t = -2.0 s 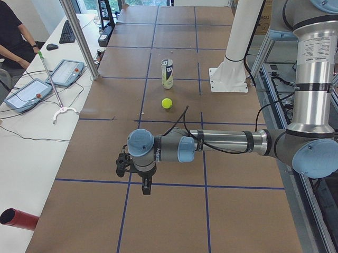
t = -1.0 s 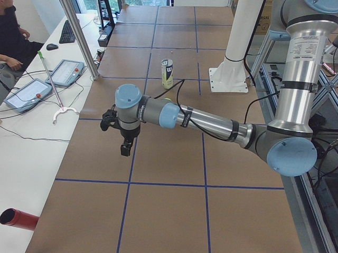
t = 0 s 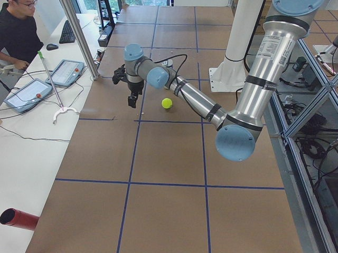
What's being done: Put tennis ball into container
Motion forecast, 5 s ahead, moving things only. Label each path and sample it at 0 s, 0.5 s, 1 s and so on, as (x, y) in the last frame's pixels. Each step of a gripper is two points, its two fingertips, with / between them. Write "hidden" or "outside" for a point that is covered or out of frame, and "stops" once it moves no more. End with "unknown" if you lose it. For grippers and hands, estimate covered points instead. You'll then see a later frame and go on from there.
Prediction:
yellow tennis ball: (167, 103) (167, 103) (167, 103) (167, 103) (167, 103) (167, 103) (166, 101) (161, 92) (156, 83) (157, 72) (162, 61)
robot's left gripper: (135, 107)/(141, 95) (152, 99)/(155, 88) (160, 102)/(161, 92) (163, 104)/(164, 95) (165, 107)/(166, 97) (166, 108)/(167, 98) (167, 108)/(168, 99) (166, 104)/(166, 97) (158, 92)/(158, 85) (158, 73)/(158, 67) (166, 57)/(164, 50)

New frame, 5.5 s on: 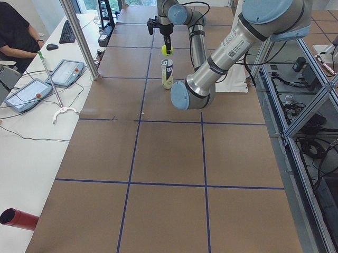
yellow tennis ball: (167, 50) (165, 53) (163, 56) (164, 57) (165, 58) (166, 61) (167, 64) stops
robot's left gripper: (168, 54)/(167, 48) (165, 58)/(164, 52) (165, 60)/(164, 54) (166, 60)/(165, 55) (166, 62)/(165, 57) (167, 61)/(166, 55) (167, 61)/(166, 52) (167, 61)/(166, 52) (165, 64)/(166, 54) (140, 80)/(146, 70) (121, 122)/(130, 110)

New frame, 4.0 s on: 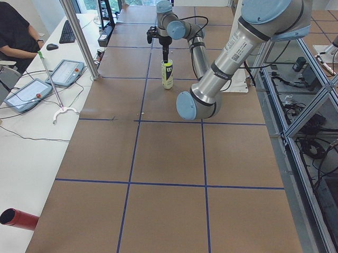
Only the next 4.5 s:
robot's left gripper: (166, 63)/(166, 54) (143, 78)/(148, 68) (122, 118)/(130, 106) (131, 158)/(139, 142) (147, 192)/(152, 173) (151, 199)/(155, 179) (147, 189)/(151, 170) (148, 186)/(150, 167) stops

